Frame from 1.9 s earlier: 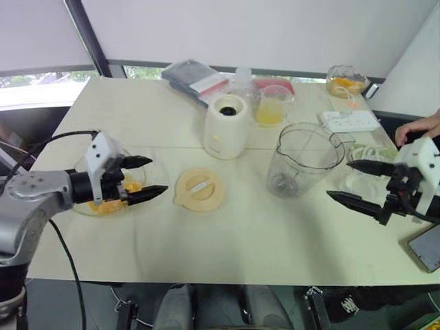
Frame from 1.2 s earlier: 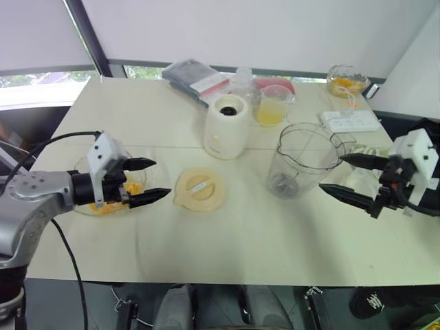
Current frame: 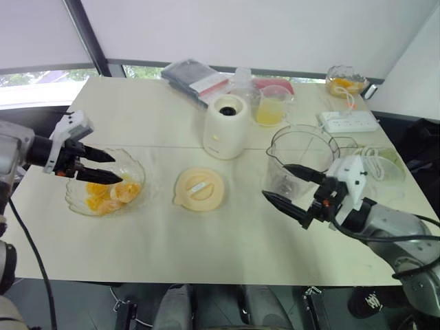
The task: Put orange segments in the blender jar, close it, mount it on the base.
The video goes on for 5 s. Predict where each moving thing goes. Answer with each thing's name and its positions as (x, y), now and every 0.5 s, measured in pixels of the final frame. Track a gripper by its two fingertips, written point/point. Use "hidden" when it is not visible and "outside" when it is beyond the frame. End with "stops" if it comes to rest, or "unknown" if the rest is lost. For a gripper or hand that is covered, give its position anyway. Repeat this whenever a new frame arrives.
peeled orange segments: (126, 192) (126, 192) (126, 192) (126, 192) (126, 192) (126, 192) (128, 191) (132, 189) (136, 187) (151, 156) (169, 126)
clear blender jar: (299, 162) (305, 164) (305, 162) (305, 162) (305, 162) (305, 162) (306, 162) (310, 162) stops
left gripper: (115, 160)/(123, 179) (119, 175)/(124, 195) (119, 182)/(125, 201) (121, 182)/(128, 199) (124, 182)/(132, 197) (126, 182)/(135, 196) (129, 181)/(138, 195) (134, 182)/(141, 193) (139, 182)/(145, 191) (155, 153)/(161, 159) (175, 122)/(180, 128)
right gripper: (283, 166)/(261, 191) (290, 173)/(267, 197) (290, 166)/(267, 189) (267, 165)/(249, 198) (252, 169)/(237, 205) (250, 172)/(237, 207) (250, 173)/(237, 208) (250, 171)/(238, 205) (251, 168)/(238, 202) (260, 170)/(245, 200) (272, 173)/(255, 199)

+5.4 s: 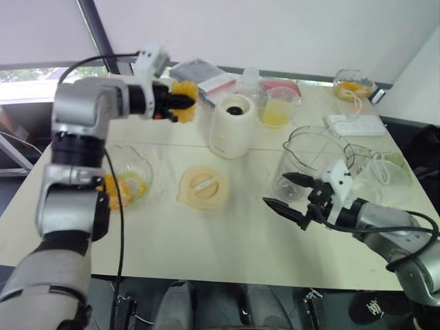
peeled orange segments: (184, 102) (257, 109) (330, 135) (304, 167) (289, 186) (289, 186) (289, 186) (286, 185) (284, 185) stops
left gripper: (190, 98)/(196, 102) (263, 106)/(270, 112) (335, 132)/(342, 140) (323, 136)/(332, 156) (320, 124)/(333, 153) (303, 70)/(327, 90) (242, 132)/(254, 155) (234, 167)/(236, 196) (244, 173)/(245, 204) (241, 172)/(243, 203) (238, 170)/(242, 201)
right gripper: (282, 175)/(263, 198) (300, 185)/(276, 204) (318, 197)/(289, 212) (319, 202)/(290, 216) (324, 201)/(294, 215) (345, 200)/(313, 211) (399, 205)/(358, 206) (432, 209)/(396, 207) (436, 207)/(400, 205) (428, 201)/(391, 198) (424, 197)/(389, 194)

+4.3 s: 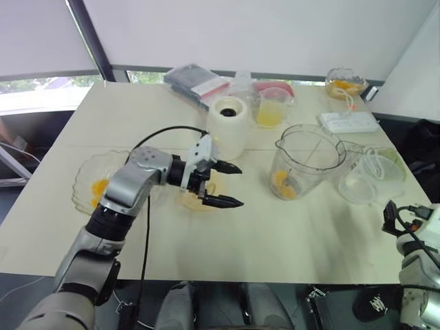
clear plastic measuring cup of water: (373, 180) (371, 179) (370, 178) (368, 177) (364, 175) (365, 178) (362, 178) (379, 145) (401, 102) (375, 98) (368, 103)
left gripper: (242, 173)/(244, 204) (239, 171)/(242, 202) (236, 169)/(241, 200) (233, 170)/(238, 201) (230, 171)/(236, 202) (228, 173)/(235, 203) (230, 172)/(238, 202) (235, 172)/(243, 202) stops
right gripper: (430, 203)/(391, 200) (425, 199)/(389, 196) (421, 194)/(388, 191) (415, 189)/(386, 187) (406, 186)/(379, 187) (388, 184)/(377, 187) (382, 181)/(375, 183) (398, 151)/(392, 153) (423, 110)/(417, 113) (401, 104)/(394, 107) (395, 110)/(388, 113)

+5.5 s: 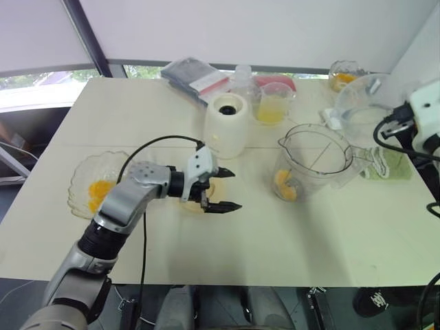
clear plastic measuring cup of water: (372, 110) (375, 107) (377, 104) (373, 113) (368, 121) (371, 117) (373, 117) (379, 114) (403, 125) (425, 156) (415, 182)
left gripper: (235, 175)/(242, 206) (236, 176)/(243, 207) (236, 176)/(243, 207) (236, 176)/(243, 208) (236, 177)/(243, 208) (236, 177)/(242, 208) (235, 177)/(242, 208) (235, 178)/(241, 209) (233, 180)/(240, 212) (232, 186)/(239, 218) (230, 193)/(237, 225)
right gripper: (393, 115)/(387, 119) (397, 113)/(390, 117) (400, 112)/(394, 115) (394, 122)/(388, 125) (388, 130)/(383, 133) (392, 125)/(386, 129) (393, 125)/(388, 129) (400, 122)/(394, 126) (421, 134)/(417, 137) (439, 167)/(437, 170) (429, 190)/(422, 193)

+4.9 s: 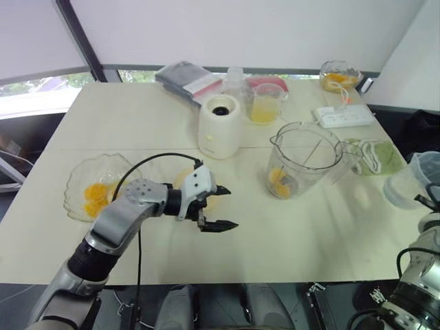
clear plastic measuring cup of water: (418, 180) (402, 188) (397, 190) (397, 195) (387, 189) stops
left gripper: (231, 192)/(239, 225) (225, 195)/(233, 227) (223, 195)/(232, 226) (223, 195)/(232, 226) (224, 194)/(233, 225) (225, 193)/(232, 225) (221, 190)/(228, 220) (215, 186)/(223, 217) (212, 185)/(220, 215) (205, 181)/(213, 211) (189, 169)/(194, 196)
right gripper: (433, 189)/(426, 192) (412, 195)/(406, 197) (409, 195)/(402, 198) (409, 200)/(401, 202) (425, 204)/(399, 206) (436, 212)/(401, 210) (386, 200)/(346, 192) (368, 172)/(331, 168) (361, 172)/(328, 172) (355, 178)/(324, 181) (341, 196)/(309, 201)

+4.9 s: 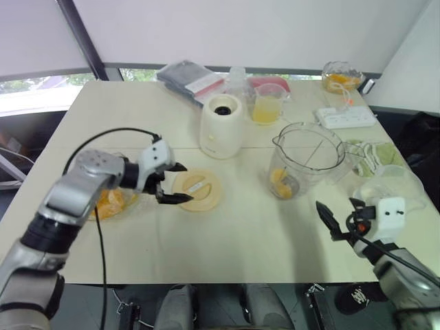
peeled orange segments: (280, 183) (285, 185) (286, 185) (286, 185) (286, 185) (286, 185) (286, 185) (286, 185) (286, 185) (289, 186) (290, 186)
clear blender jar: (304, 159) (311, 162) (312, 162) (312, 162) (312, 162) (312, 162) (312, 162) (312, 162) (312, 162) (315, 163) (316, 164)
clear plastic measuring cup of water: (387, 189) (394, 195) (395, 197) (395, 197) (395, 197) (395, 197) (395, 197) (395, 197) (395, 197) (400, 199) (401, 199)
cream blender lid: (197, 190) (200, 189) (200, 189) (200, 189) (200, 189) (200, 188) (200, 188) (198, 189) (198, 175) (216, 156) (237, 145)
left gripper: (188, 170)/(194, 198) (192, 166)/(195, 188) (195, 171)/(197, 192) (201, 179)/(205, 199) (204, 181)/(211, 197) (204, 183)/(210, 193) (202, 185)/(207, 193) (201, 183)/(205, 189) (201, 167)/(204, 175) (220, 146)/(219, 157) (242, 136)/(242, 146)
right gripper: (349, 198)/(316, 201) (307, 188)/(280, 201) (297, 186)/(270, 201) (296, 186)/(268, 201) (297, 188)/(269, 202) (297, 188)/(268, 203) (297, 187)/(268, 202) (299, 188)/(269, 203) (317, 199)/(286, 209) (352, 199)/(317, 203) (369, 187)/(334, 185)

